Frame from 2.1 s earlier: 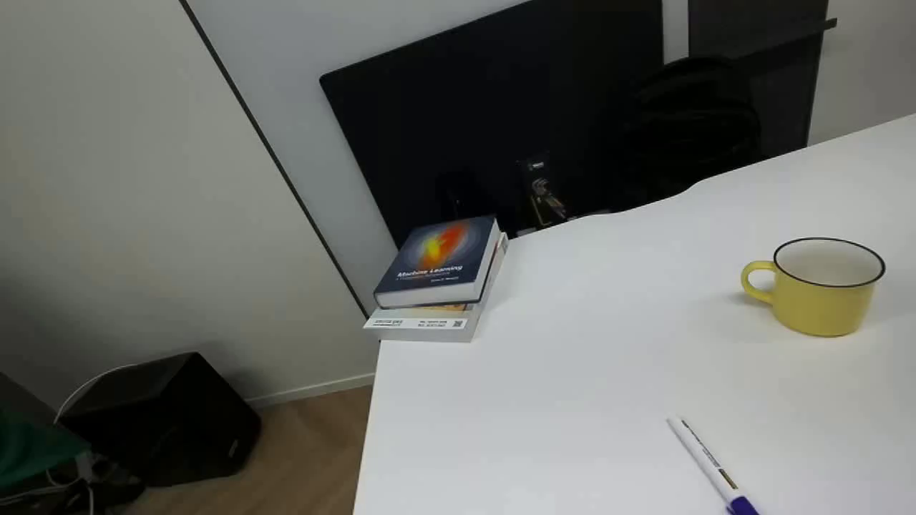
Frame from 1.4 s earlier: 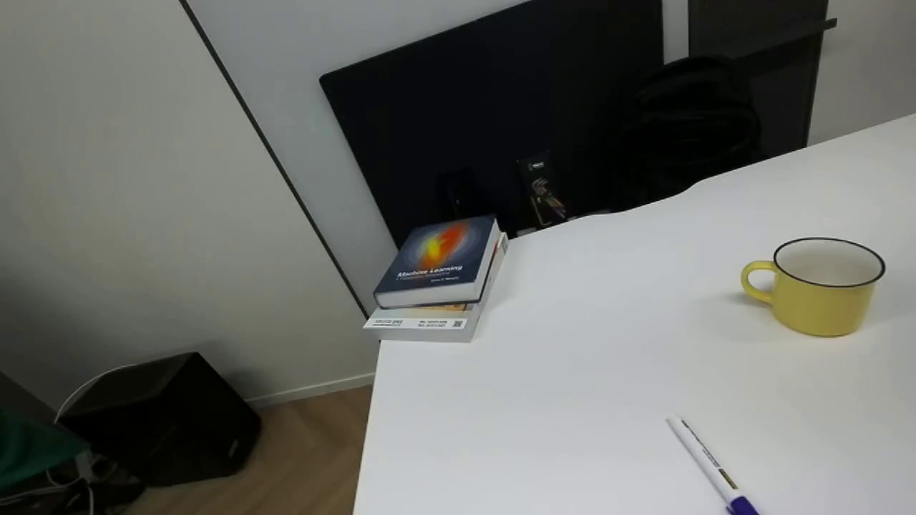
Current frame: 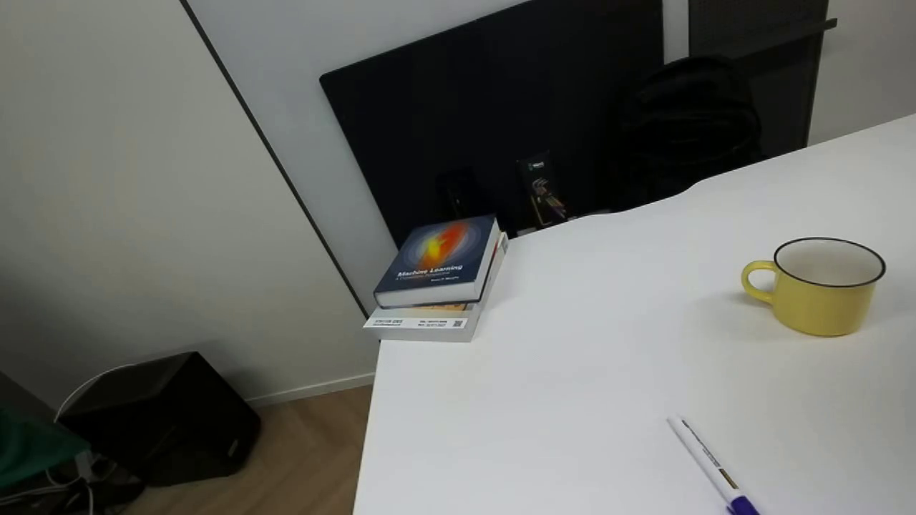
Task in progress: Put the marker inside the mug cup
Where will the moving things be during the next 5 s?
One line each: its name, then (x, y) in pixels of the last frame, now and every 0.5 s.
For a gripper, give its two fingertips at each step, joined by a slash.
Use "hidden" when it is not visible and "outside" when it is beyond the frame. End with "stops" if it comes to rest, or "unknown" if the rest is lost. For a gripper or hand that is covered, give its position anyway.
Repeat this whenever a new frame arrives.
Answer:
gripper: outside outside outside outside/(915, 426) outside/(852, 359) (806, 297)/(736, 337) (757, 331)/(682, 363) (741, 364)/(663, 391) (714, 373)/(641, 400) (721, 394)/(646, 416) (726, 402)/(648, 422)

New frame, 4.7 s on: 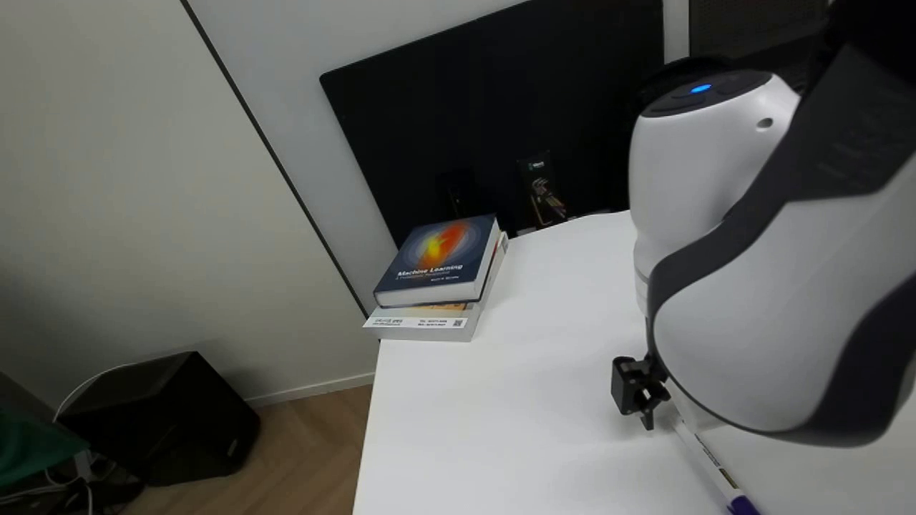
white marker with purple cap: (717, 473) (717, 473) (717, 473) (719, 472) (730, 456) (759, 380) (776, 299) (805, 224) (814, 190) (818, 204) hidden
gripper: (725, 399)/(648, 420) (727, 405)/(649, 424) (726, 421)/(656, 438) (704, 424)/(673, 431) (709, 416)/(690, 420) (743, 343)/(723, 347) (754, 270)/(735, 276) (781, 190)/(761, 199) (787, 149)/(766, 160) (791, 158)/(770, 169) (797, 168)/(776, 177)

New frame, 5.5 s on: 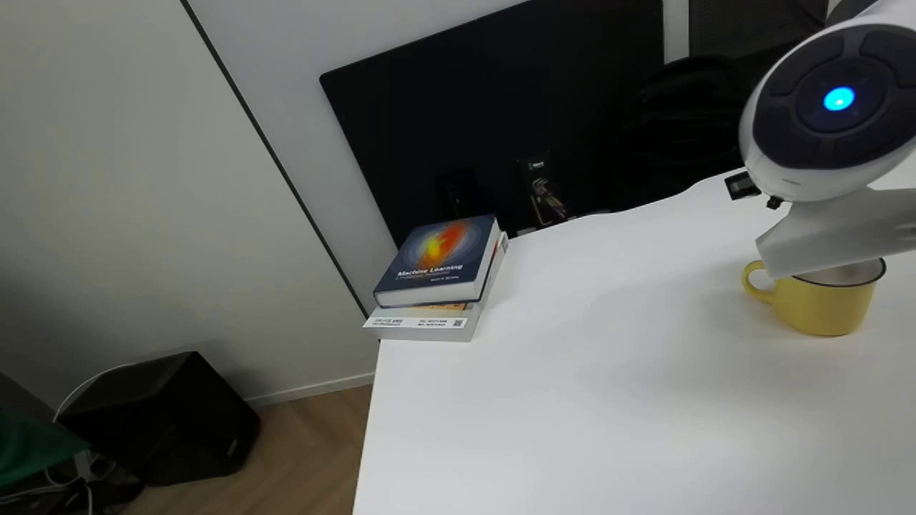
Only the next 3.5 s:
gripper: (798, 174)/(777, 181) (797, 198)/(776, 204) (819, 211)/(781, 222) (850, 205)/(766, 228) (834, 217)/(745, 243) (844, 267)/(752, 293) outside/(817, 406) outside/(822, 429)

